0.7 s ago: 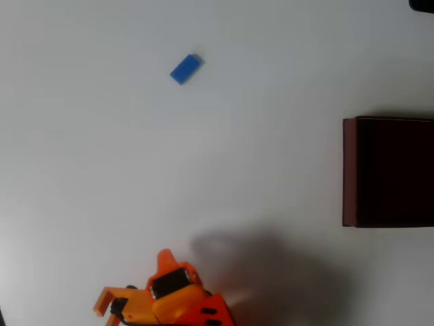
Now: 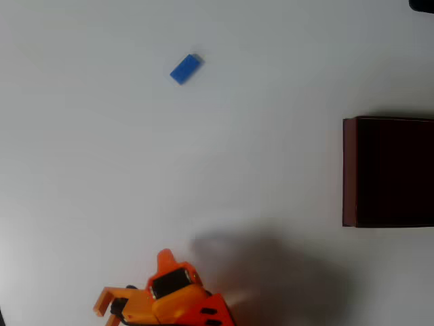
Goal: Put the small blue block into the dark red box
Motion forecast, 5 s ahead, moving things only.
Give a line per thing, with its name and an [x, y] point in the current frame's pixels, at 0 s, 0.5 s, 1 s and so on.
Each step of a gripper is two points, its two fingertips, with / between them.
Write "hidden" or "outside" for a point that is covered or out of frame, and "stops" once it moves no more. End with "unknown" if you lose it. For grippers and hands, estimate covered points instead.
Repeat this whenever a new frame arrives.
gripper: [169, 256]/[169, 256] [164, 258]/[164, 258] [146, 249]/[145, 248] [167, 211]/[163, 201] [167, 172]/[158, 155] [159, 131]/[148, 117] [178, 102]/[168, 90] [181, 85]/[170, 72] [182, 74]/[169, 57] [185, 75]/[172, 59] [197, 77]/[184, 62]

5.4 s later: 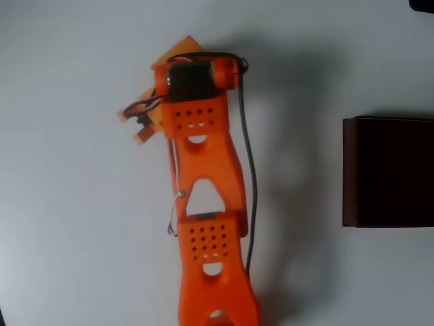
gripper: [196, 78]/[183, 62] [187, 71]/[173, 55] [205, 76]/[194, 60] [202, 83]/[190, 66] [208, 88]/[203, 82] [255, 89]/[253, 82] [428, 164]/outside [427, 202]/[433, 197] [398, 208]/[420, 188] [261, 204]/[269, 182] [160, 249]/[160, 249]

